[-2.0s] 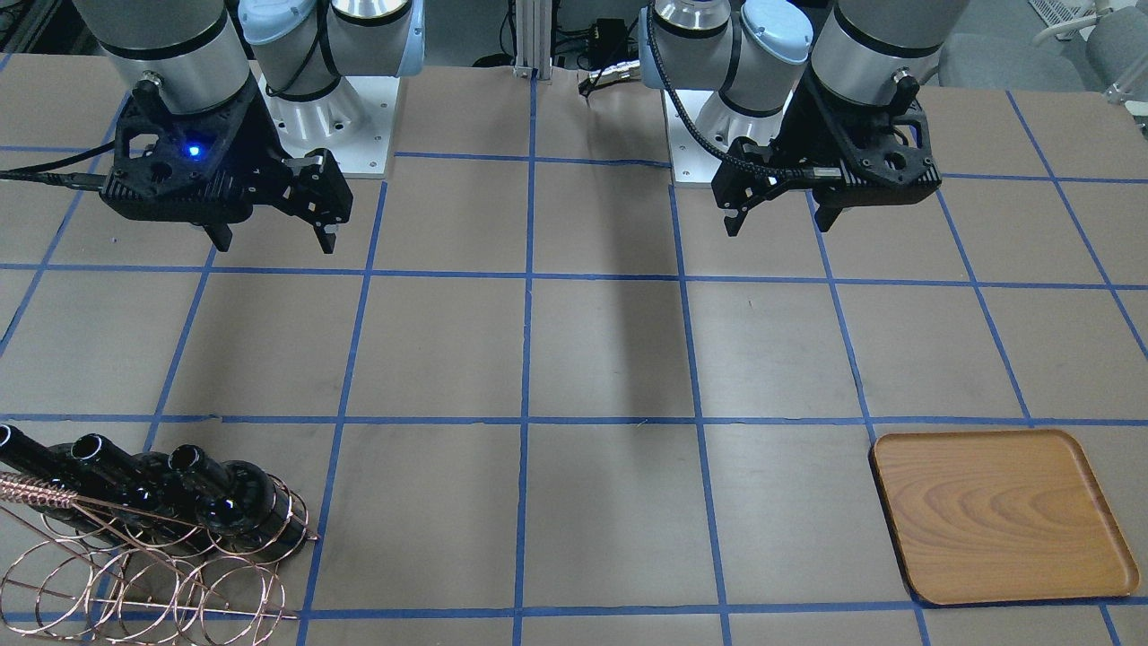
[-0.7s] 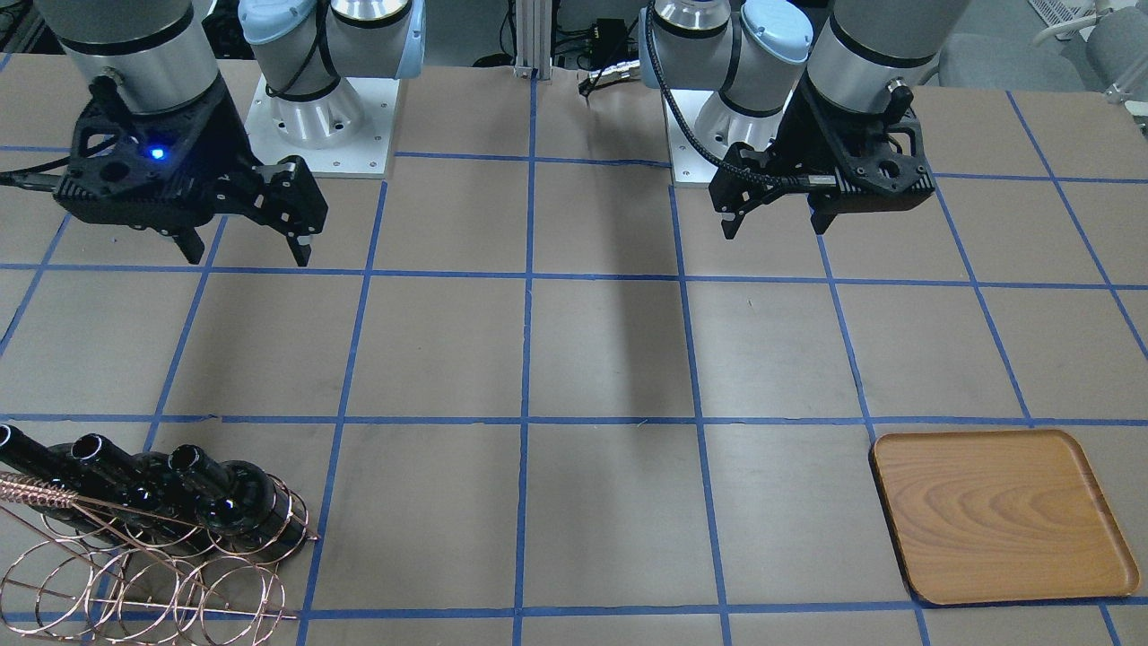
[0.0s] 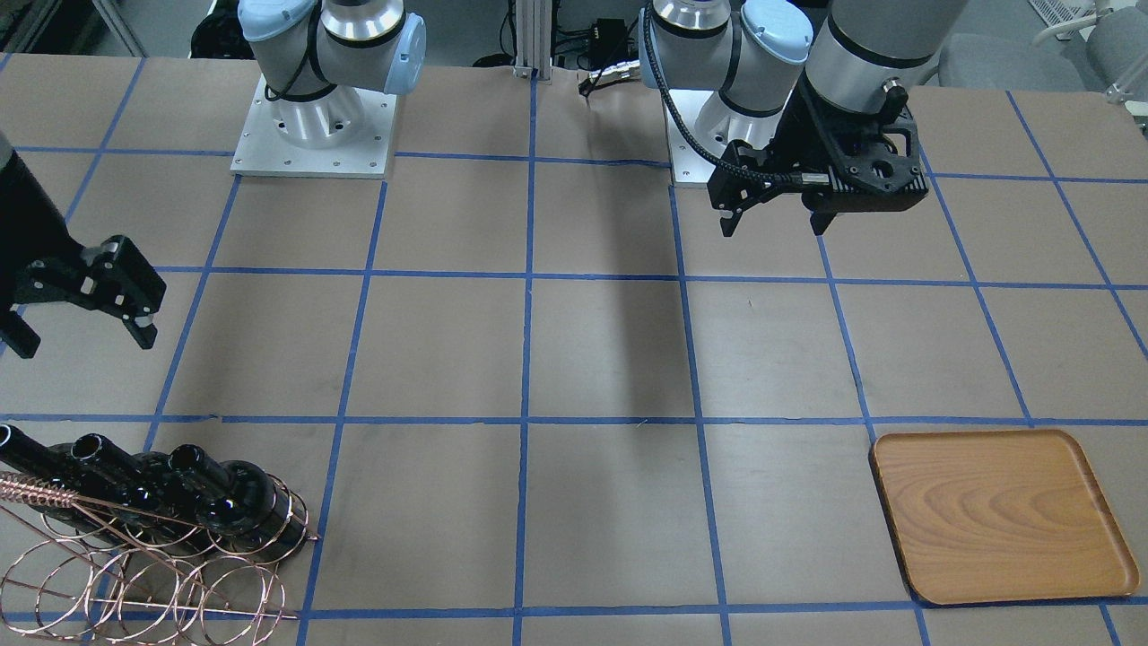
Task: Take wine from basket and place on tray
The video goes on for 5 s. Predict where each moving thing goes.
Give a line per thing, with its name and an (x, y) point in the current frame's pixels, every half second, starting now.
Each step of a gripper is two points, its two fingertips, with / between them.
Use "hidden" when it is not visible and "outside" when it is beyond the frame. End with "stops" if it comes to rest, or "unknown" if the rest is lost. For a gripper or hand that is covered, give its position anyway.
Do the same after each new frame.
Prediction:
dark wine bottle: (154, 492) (154, 492) (154, 492) (154, 492) (152, 491) (144, 473) (128, 402) (112, 331) (283, 319) (461, 309) (508, 292)
robot's right gripper: (149, 340)/(39, 348) (141, 429)/(44, 436) (145, 458)/(58, 464) (141, 461)/(68, 467) (126, 460)/(91, 462) (93, 442)/(54, 446) (32, 371)/outside (68, 260)/(22, 264) (272, 242)/(234, 243) (459, 252)/(427, 251) (552, 239)/(524, 238)

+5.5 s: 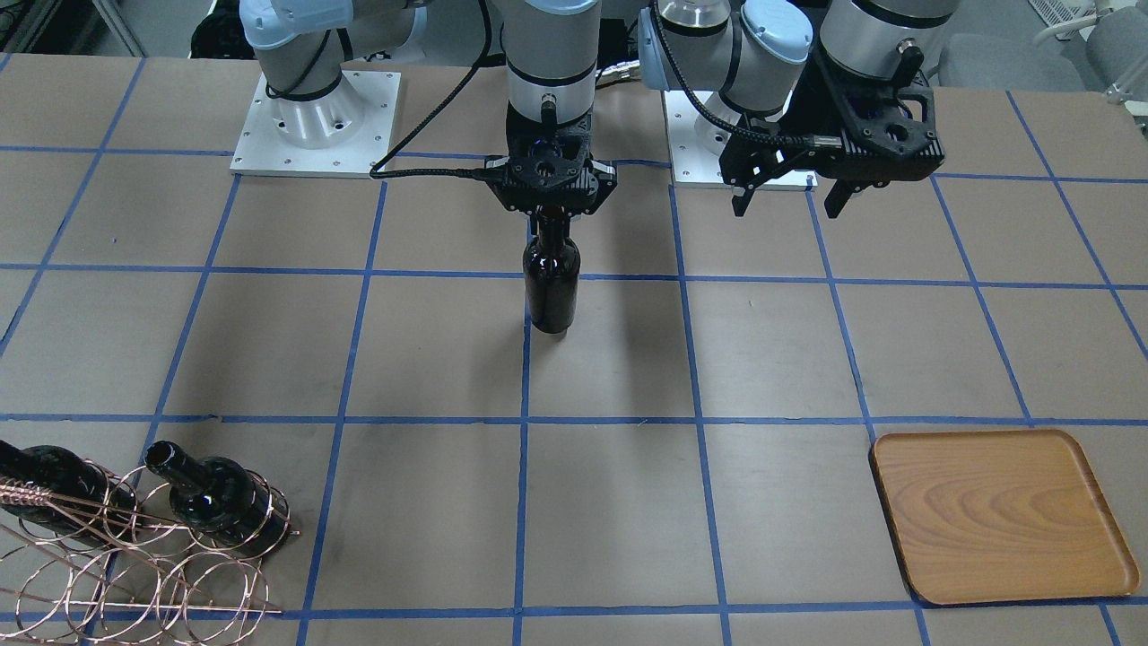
robot's left gripper: (826, 212)/(741, 211) (823, 213)/(739, 211) (822, 212)/(738, 210) (822, 211)/(737, 210) (819, 211)/(735, 210) (770, 206)/(689, 210) (640, 173)/(561, 176) (592, 197)/(518, 202) (591, 205)/(521, 211) (585, 212)/(522, 217) (580, 219)/(520, 223)
robot's right gripper: (561, 233)/(534, 231) (568, 229)/(542, 227) (567, 229)/(541, 228) (589, 221)/(522, 217) (550, 237)/(467, 231) (353, 280)/(256, 270) (260, 270)/(160, 262) (275, 259)/(175, 263) (300, 252)/(204, 261) (305, 247)/(211, 256) (308, 245)/(214, 254)

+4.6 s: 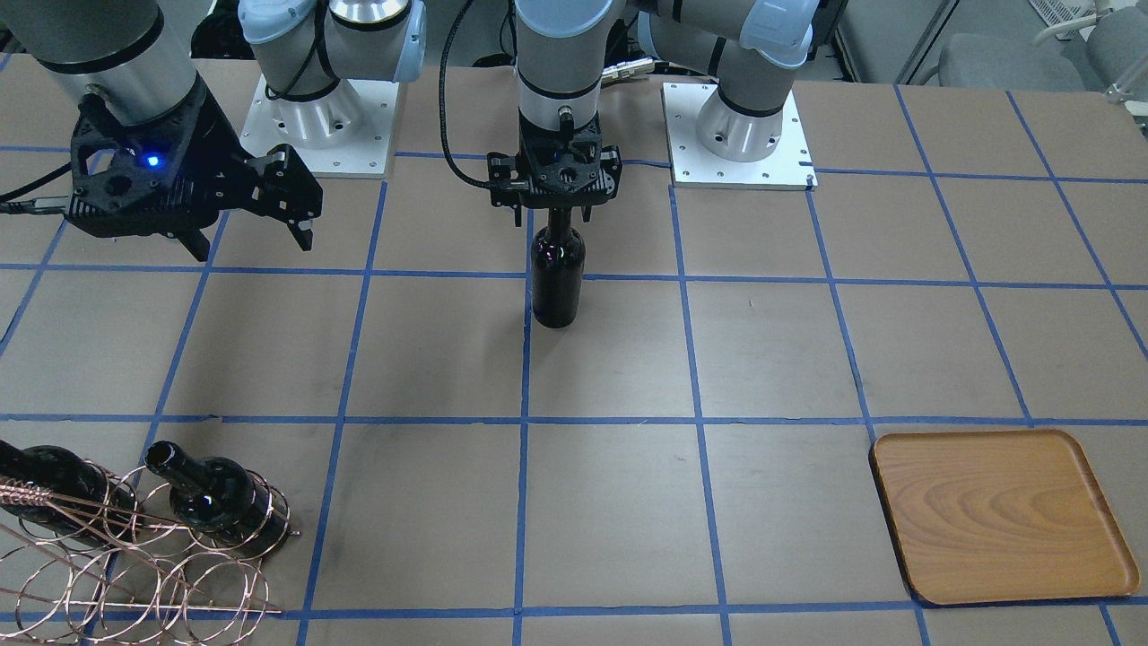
dark wine bottle: (558, 271) (558, 271) (567, 271) (595, 273) (632, 278) (783, 334) (935, 390) (1010, 436) (1013, 463) stops
robot's left gripper: (583, 216)/(520, 220) (580, 219)/(520, 223) (567, 223)/(535, 225) (567, 218)/(541, 219) (661, 219)/(633, 219) (899, 252)/(869, 253) (1058, 316)/(1029, 317) (1089, 409)/(1061, 410) (1087, 428)/(1061, 430) (1091, 433)/(1058, 436) (1135, 404)/(1065, 409)

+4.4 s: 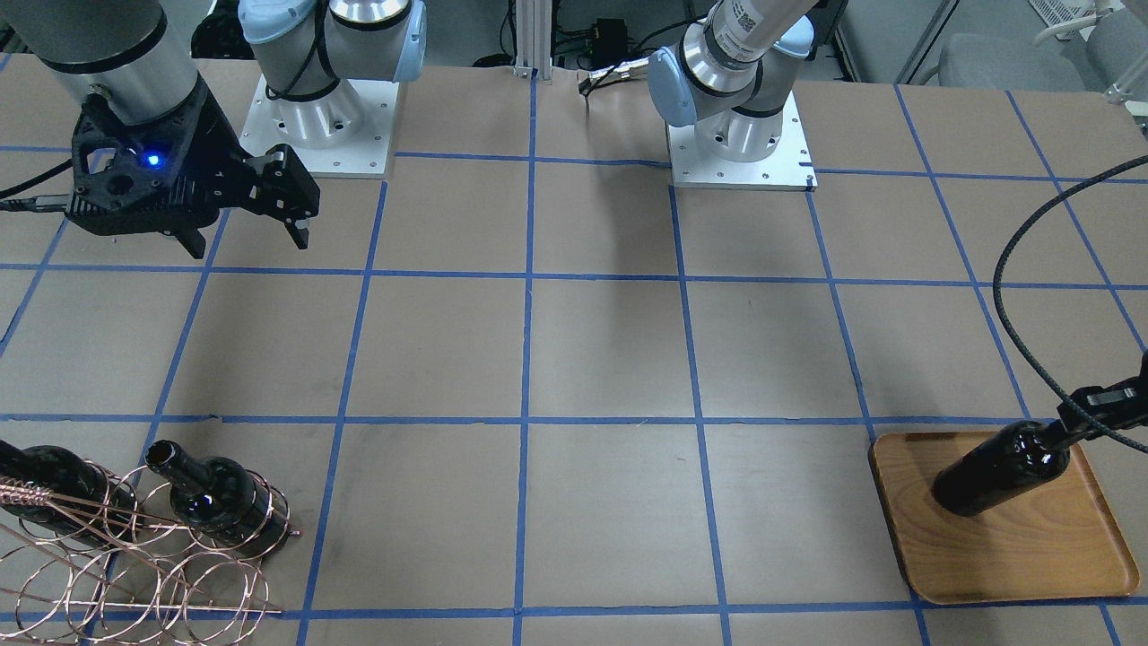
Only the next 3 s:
robot's left gripper: (1086, 433)/(1060, 435) (1120, 420)/(1063, 426) (1082, 349)/(1003, 356) (858, 262)/(775, 270) (804, 214)/(719, 221) stops

